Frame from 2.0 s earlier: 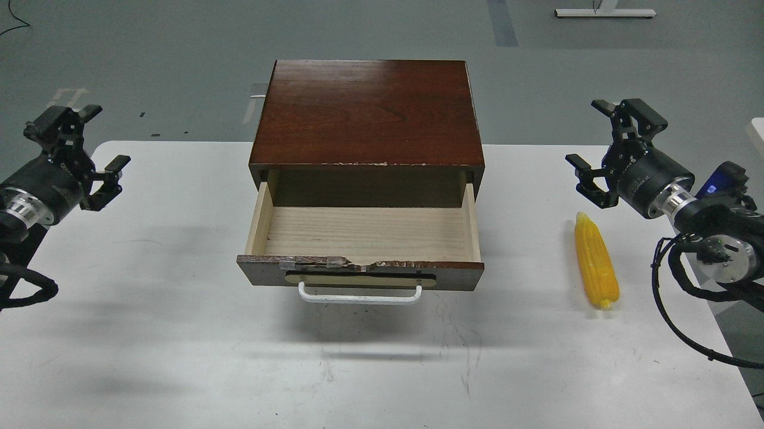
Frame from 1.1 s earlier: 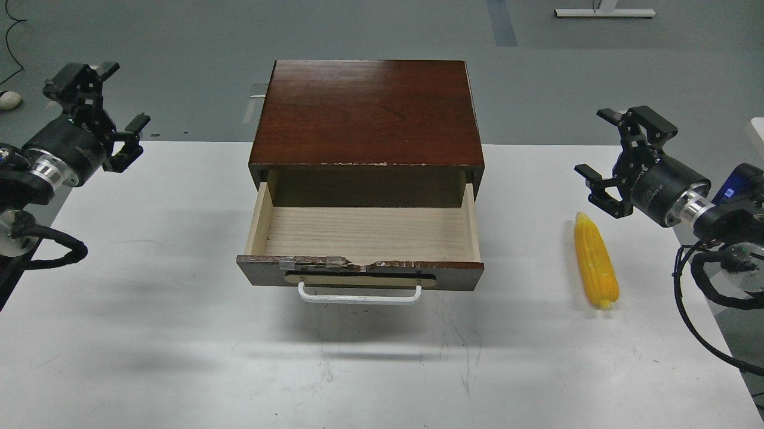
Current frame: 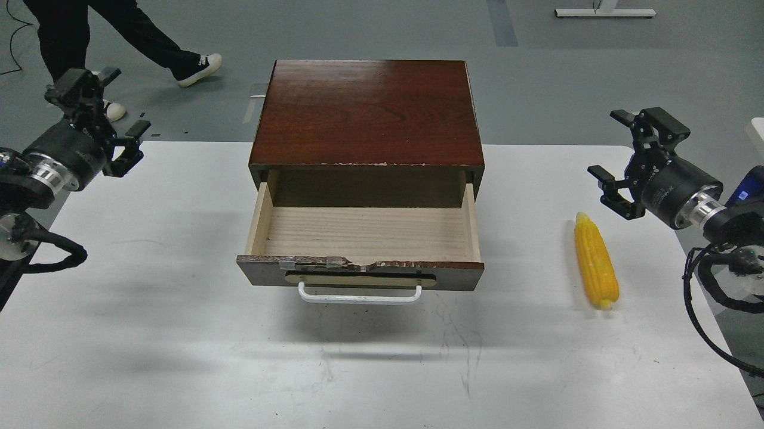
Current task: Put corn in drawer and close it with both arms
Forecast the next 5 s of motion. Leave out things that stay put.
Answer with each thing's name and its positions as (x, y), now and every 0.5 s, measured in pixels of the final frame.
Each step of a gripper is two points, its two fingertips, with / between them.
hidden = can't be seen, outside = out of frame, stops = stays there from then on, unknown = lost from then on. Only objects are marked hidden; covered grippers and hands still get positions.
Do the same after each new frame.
yellow corn cob: (596, 261) (596, 261) (596, 261) (593, 259) (536, 224) (447, 205) (362, 188) (363, 231) stops
robot's left gripper: (105, 57)/(137, 106) (106, 59)/(138, 108) (99, 56)/(132, 105) (95, 57)/(129, 106) (96, 62)/(129, 110) (88, 61)/(121, 110) (83, 67)/(116, 116) (82, 63)/(116, 112) (54, 26)/(81, 77) (182, 24)/(182, 24) (315, 218)/(315, 218)
robot's right gripper: (621, 106)/(598, 157) (636, 188)/(676, 202) (589, 234)/(627, 243) (587, 239)/(587, 239) (587, 119)/(587, 119) (382, 91)/(383, 88) (355, 206)/(368, 151) (331, 177)/(350, 123) outside (664, 104)/(636, 150) (679, 131)/(653, 175)

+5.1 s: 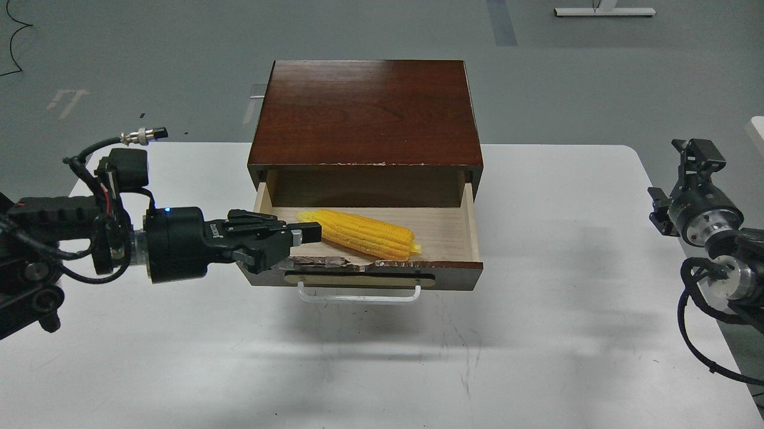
yellow corn cob: (361, 235) (361, 235) (361, 235) (361, 235) (361, 235) (361, 234) (362, 231) (363, 228) (361, 215) (361, 206) (362, 196)
wooden drawer with white handle: (362, 240) (362, 240) (362, 240) (362, 240) (362, 240) (362, 239) (362, 237) (363, 234) (363, 223) (364, 214) (364, 204)
robot's left gripper: (321, 224)/(321, 224) (315, 228)/(315, 228) (306, 265)/(306, 265) (337, 311)/(337, 311) (353, 320)/(353, 320) (350, 320)/(350, 320) (353, 304)/(353, 304) (356, 290)/(356, 290) (361, 274)/(361, 274) (365, 260)/(365, 260) (369, 242)/(369, 242)
robot's right gripper: (686, 133)/(661, 177) (687, 146)/(663, 189) (686, 158)/(666, 200) (680, 159)/(660, 201) (670, 115)/(645, 159) (633, 82)/(601, 126) (629, 98)/(601, 140) (631, 106)/(604, 148) (633, 107)/(606, 150) (637, 111)/(610, 153) (637, 113)/(610, 155)

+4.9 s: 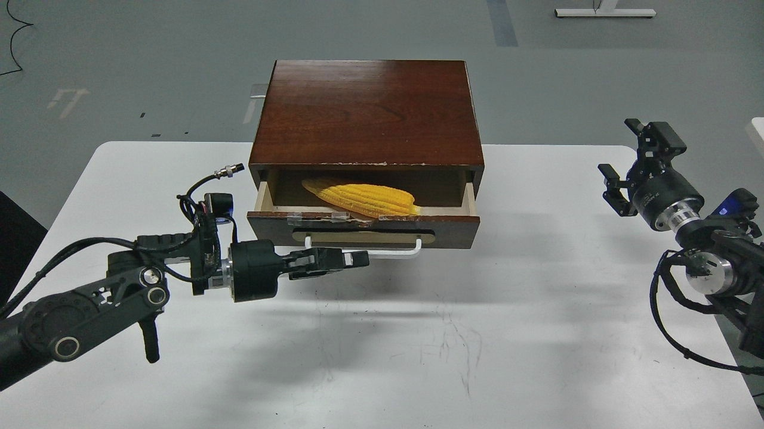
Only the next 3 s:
wooden drawer with white handle: (364, 206) (365, 196) (365, 188) (365, 181) stops
robot's left gripper: (368, 247)/(368, 247) (370, 233)/(370, 233) (373, 210)/(373, 210) (381, 197)/(381, 197) (388, 195)/(377, 201) (359, 102)/(360, 134) (130, 82)/(165, 129)
robot's right gripper: (637, 113)/(610, 154) (638, 117)/(612, 158) (642, 117)/(616, 158) (643, 117)/(617, 159) (642, 121)/(616, 162) (644, 118)/(617, 159) (608, 89)/(577, 133)

